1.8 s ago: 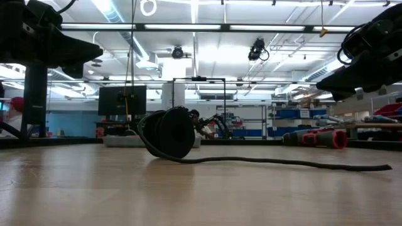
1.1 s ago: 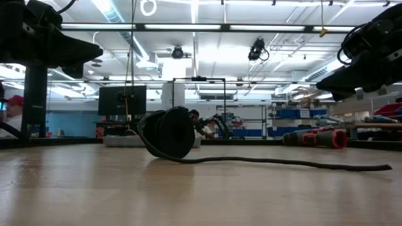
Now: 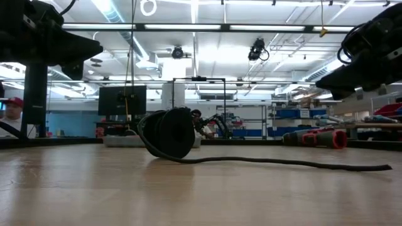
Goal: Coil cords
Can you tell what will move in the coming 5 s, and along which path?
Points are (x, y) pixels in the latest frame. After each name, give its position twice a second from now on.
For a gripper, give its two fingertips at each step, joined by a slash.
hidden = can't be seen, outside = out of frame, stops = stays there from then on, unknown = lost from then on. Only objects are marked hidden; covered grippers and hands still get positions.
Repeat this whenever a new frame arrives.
robot's left gripper: (102, 50)/(99, 46) (102, 43)/(99, 38) (104, 36)/(101, 30) (130, 18)/(128, 12) (137, 34)/(136, 28) (123, 82)/(121, 77) (127, 95)/(124, 90) (134, 90)/(131, 84) (134, 89)/(131, 83) (134, 88)/(131, 82) (147, 88)/(145, 83)
robot's right gripper: (321, 82)/(316, 85) (316, 26)/(311, 33) (318, 9)/(312, 17) outside/(288, 7) (251, 31)/(249, 36) (237, 64)/(233, 66) (223, 97)/(218, 96) (213, 91)/(209, 90) (213, 90)/(210, 91) (214, 91)/(211, 93) (231, 98)/(229, 101)

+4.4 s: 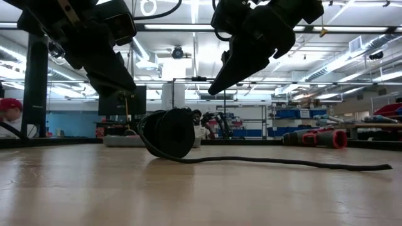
black spool: (168, 134) (168, 134) (168, 134) (174, 134) (179, 134) (184, 134) (188, 134) (190, 133) (193, 133) (195, 134) (197, 134)
robot's left gripper: (134, 88)/(131, 82) (143, 86)/(141, 80) (161, 106)/(161, 101) (167, 114)/(168, 110) (167, 129)/(168, 127) (167, 129)/(169, 127) (170, 128)/(171, 126) (183, 117)/(183, 116) (193, 127)/(193, 127) (190, 129)/(190, 129) (190, 129)/(190, 129)
robot's right gripper: (214, 91)/(211, 93) (226, 97)/(224, 100) (229, 103)/(227, 105) (218, 118)/(216, 119) (212, 139)/(210, 139) (235, 157)/(232, 155) (210, 138)/(209, 137) (206, 133)/(205, 132) (208, 135)/(207, 134) (206, 134)/(206, 133) (217, 96)/(216, 97)

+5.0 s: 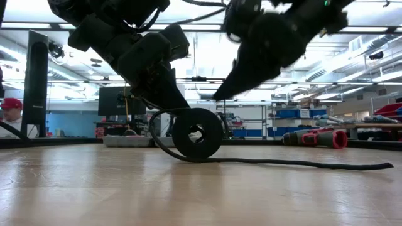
black spool: (197, 134) (197, 133) (198, 133) (211, 120) (229, 74) (237, 40) hidden hidden hidden hidden (225, 0)
black cord: (244, 160) (244, 160) (245, 161) (249, 160) (264, 133) (270, 101) (255, 86) (239, 71) (242, 66) (247, 63) (247, 52)
robot's left gripper: (190, 129)/(190, 129) (191, 125)/(191, 125) (195, 122)/(195, 122) (208, 106)/(208, 106) (228, 70)/(228, 70) (222, 8)/(222, 8) outside outside outside outside outside
robot's right gripper: (217, 96)/(216, 97) (257, 116)/(254, 119) (237, 107)/(237, 111) (220, 127)/(223, 128) (233, 86)/(236, 86) (242, 56)/(245, 56) (225, 52)/(229, 53) (232, 58)/(235, 60) (231, 56)/(233, 58) (233, 55)/(233, 55) (241, 22)/(241, 22)

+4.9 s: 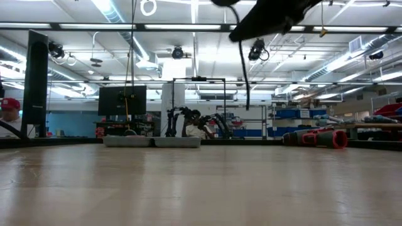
black spool: (225, 0) hidden hidden (207, 21) (188, 37) (155, 64) (187, 24) (206, 1) hidden hidden hidden
black cord: (242, 55) (267, 39) (284, 26) (277, 25) (266, 45) (252, 78) (215, 55) (200, 50) (219, 72) (239, 95) (235, 91)
robot's left gripper: outside outside outside outside (189, 33)/(189, 33) (159, 52)/(159, 52) outside (190, 8)/(190, 8) (167, 37)/(167, 37) outside outside
robot's right gripper: (233, 37)/(233, 37) (282, 27)/(282, 27) (294, 62)/(294, 62) (255, 35)/(255, 36) outside (298, 5)/(298, 5) (294, 32)/(294, 32) outside outside (296, 25)/(296, 25) (276, 6)/(276, 6)

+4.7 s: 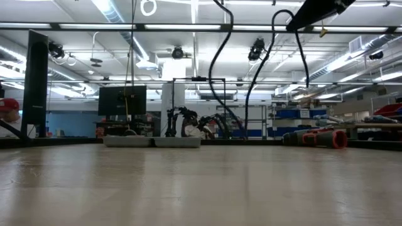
black spool: hidden hidden hidden (156, 39) (160, 40) (165, 41) (163, 46) (157, 51) (171, 46) hidden hidden
black cord: (246, 104) (228, 82) (210, 60) (196, 42) (201, 41) (206, 40) (216, 38) (235, 48) (262, 41) (285, 39) (239, 47)
robot's left gripper: outside (185, 15)/(185, 15) (167, 29)/(167, 29) (169, 32)/(169, 32) (175, 31)/(175, 31) (177, 33)/(177, 33) (172, 43)/(172, 43) (164, 54)/(164, 54) (176, 42)/(176, 42) outside outside
robot's right gripper: (288, 29)/(288, 29) outside outside outside outside outside outside outside outside outside outside

